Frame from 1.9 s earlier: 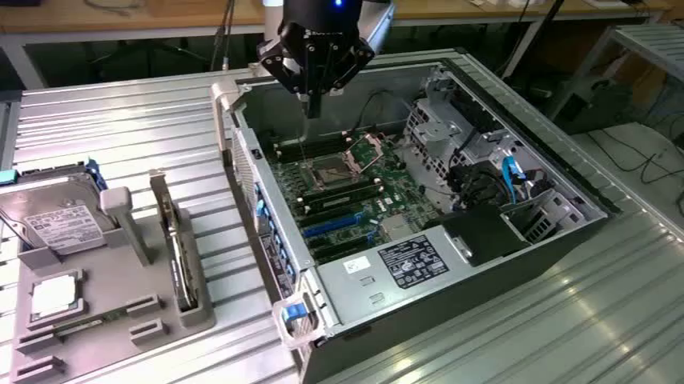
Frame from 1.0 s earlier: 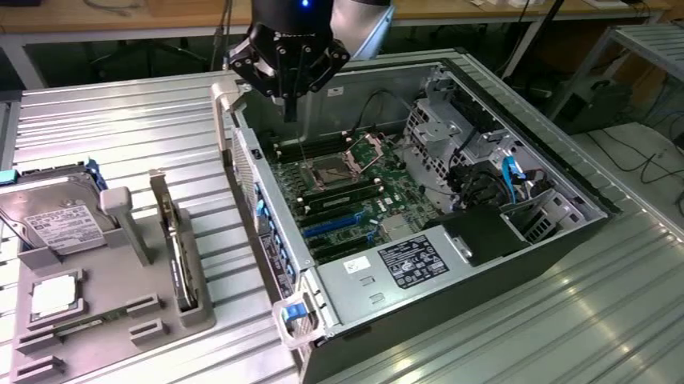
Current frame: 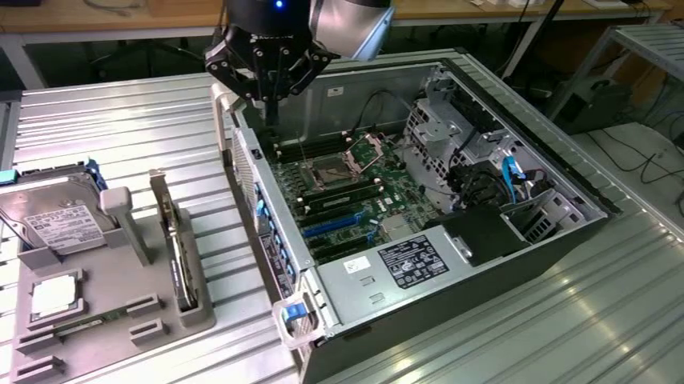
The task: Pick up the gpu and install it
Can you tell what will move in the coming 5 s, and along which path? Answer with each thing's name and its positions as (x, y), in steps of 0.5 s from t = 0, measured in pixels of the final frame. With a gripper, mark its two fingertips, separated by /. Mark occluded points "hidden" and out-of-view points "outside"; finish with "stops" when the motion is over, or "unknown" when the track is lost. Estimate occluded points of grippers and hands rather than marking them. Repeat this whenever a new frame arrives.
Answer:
gripper: (271, 120)/(271, 120) (264, 121)/(264, 121) (258, 122)/(258, 122) (252, 123)/(251, 124) (245, 125)/(244, 125) (237, 126)/(237, 126) (230, 128)/(229, 128) (220, 130)/(220, 130) (206, 133)/(205, 133) (196, 135)/(196, 135) (185, 138)/(185, 138)

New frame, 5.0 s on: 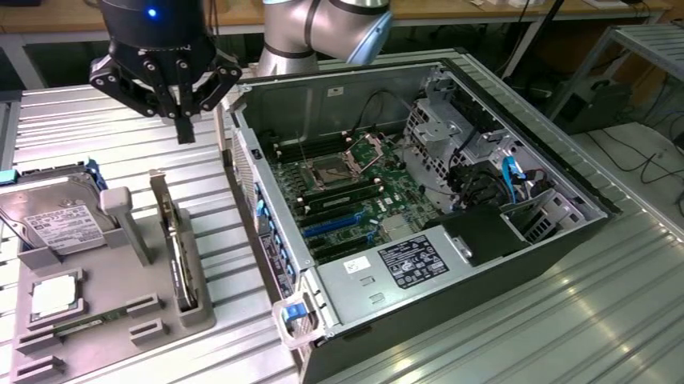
gripper: (185, 138)/(185, 138) (175, 140)/(175, 140) (166, 142)/(165, 142) (164, 142)/(164, 142) (164, 142)/(164, 142) (163, 143)/(163, 143) (161, 147)/(160, 147) (159, 149)/(158, 149) (158, 149)/(157, 149) (158, 149)/(157, 149) (167, 148)/(147, 151)

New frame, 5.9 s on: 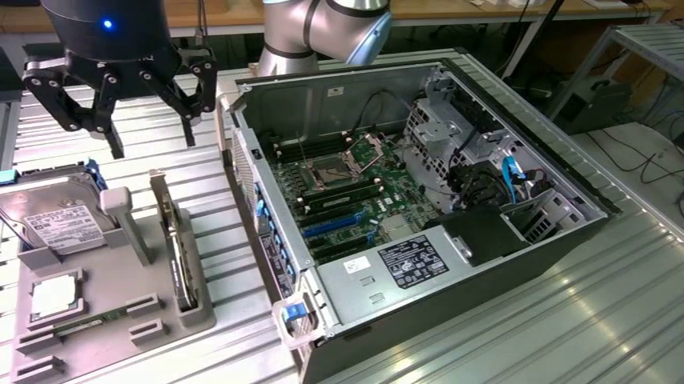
gripper: (185, 142)/(126, 152) (187, 142)/(123, 154) (187, 146)/(123, 160) (189, 154)/(125, 169) (192, 164)/(128, 180) (194, 176)/(131, 194) (196, 183)/(133, 202) (198, 193)/(136, 213) (200, 198)/(138, 220) (201, 203)/(141, 225) (202, 207)/(143, 228)

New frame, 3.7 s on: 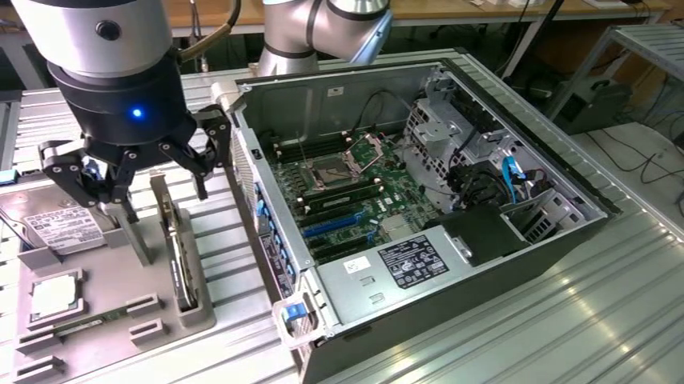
gripper: (199, 195)/(137, 216) (200, 200)/(139, 222) (201, 204)/(141, 226) (202, 208)/(143, 229) (202, 210)/(144, 230) (196, 213)/(137, 233) (193, 218)/(135, 238) (194, 222)/(137, 242) stops

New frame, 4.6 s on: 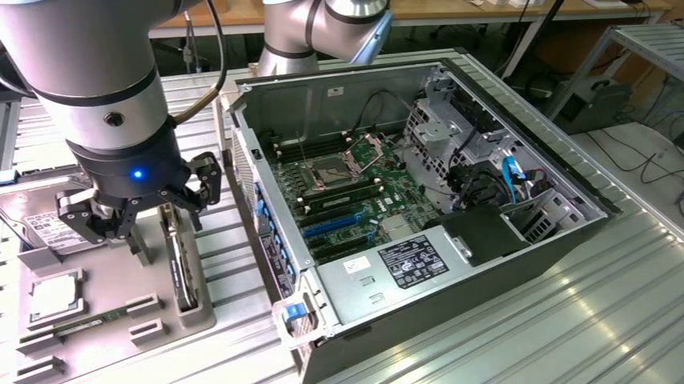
gripper: (195, 226)/(139, 245) (195, 226)/(139, 245) (195, 228)/(141, 248) (197, 232)/(143, 252) (198, 237)/(145, 255) (199, 240)/(147, 259) (200, 244)/(149, 263) (201, 248)/(151, 266) (202, 251)/(153, 270) stops

